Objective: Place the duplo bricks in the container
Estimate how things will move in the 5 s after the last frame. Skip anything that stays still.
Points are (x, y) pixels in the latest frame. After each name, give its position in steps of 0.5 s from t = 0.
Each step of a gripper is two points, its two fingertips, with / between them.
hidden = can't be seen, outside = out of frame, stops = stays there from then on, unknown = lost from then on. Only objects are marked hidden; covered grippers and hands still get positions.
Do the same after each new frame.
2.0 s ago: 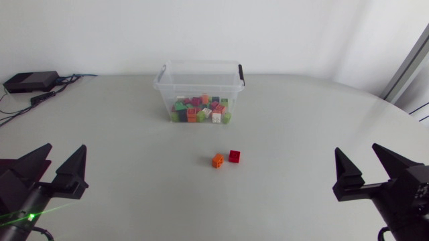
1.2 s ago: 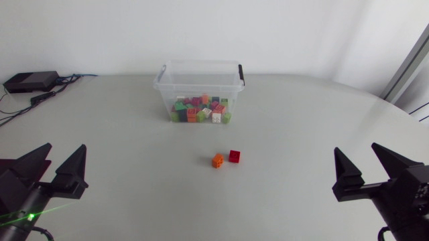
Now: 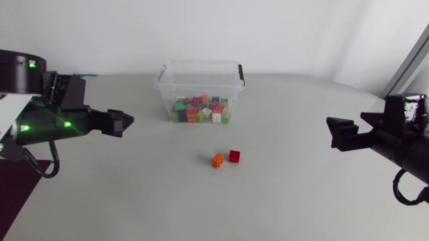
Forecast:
orange duplo brick: (217, 161) (217, 161) (217, 161) (217, 161) (217, 161) (217, 161) (217, 161) (214, 157) (204, 141) (194, 125) (188, 105)
robot's left gripper: (110, 119)/(136, 124) (138, 132)/(158, 141) (166, 148)/(180, 163) (197, 155)/(210, 170) (209, 152)/(224, 166) (207, 157)/(219, 167) (215, 161)/(222, 167) (213, 164)/(217, 168) (208, 155)/(212, 160) (191, 134)/(195, 138) (185, 111)/(189, 115)
robot's right gripper: (322, 123)/(357, 118) (307, 136)/(335, 134) (298, 158)/(321, 145) (281, 169)/(297, 152) (264, 170)/(277, 150) (263, 167)/(275, 147) (262, 168)/(274, 147) (260, 169)/(272, 148) (248, 160)/(258, 139) (236, 165)/(243, 144) (233, 168)/(238, 151)

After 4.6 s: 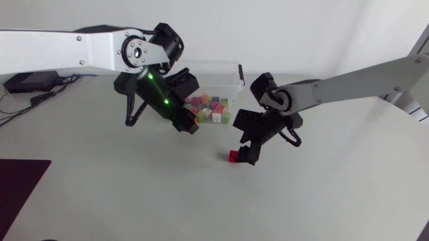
orange duplo brick: (192, 122) (187, 100) (182, 79) (178, 71) (176, 61) (178, 54) (177, 66) (178, 95) stops
red duplo brick: (234, 157) (235, 150) (236, 144) (227, 117) (214, 77) (215, 66) (214, 80) (212, 105) stops
robot's left gripper: (189, 130)/(193, 134) (184, 109)/(189, 113) (179, 77)/(184, 80) (177, 76)/(181, 78) (176, 64)/(181, 66) (179, 57)/(184, 59) (171, 46)/(185, 49) (156, 40)/(178, 45) (133, 29)/(159, 34) (97, 22)/(128, 27) (75, 30)/(110, 35)
robot's right gripper: (235, 165)/(242, 145) (232, 168)/(236, 153) (236, 161)/(237, 154) (225, 127)/(229, 121) (208, 83)/(213, 78) (212, 71)/(219, 67) (209, 65)/(220, 58) (215, 48)/(237, 36) (243, 28)/(272, 16) (265, 28)/(299, 15) (284, 43)/(323, 28)

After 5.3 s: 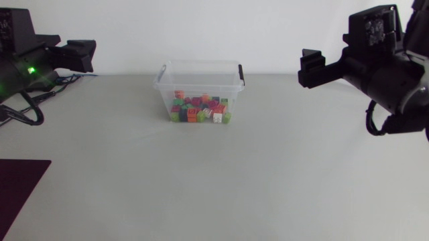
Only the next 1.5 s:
robot's left gripper: (63, 41)/(100, 47) (46, 56)/(87, 63) (26, 77)/(71, 84) (35, 116)/(77, 121)
robot's right gripper: (298, 56)/(340, 41) (325, 68)/(374, 54) (352, 85)/(406, 72) (347, 122)/(394, 114)

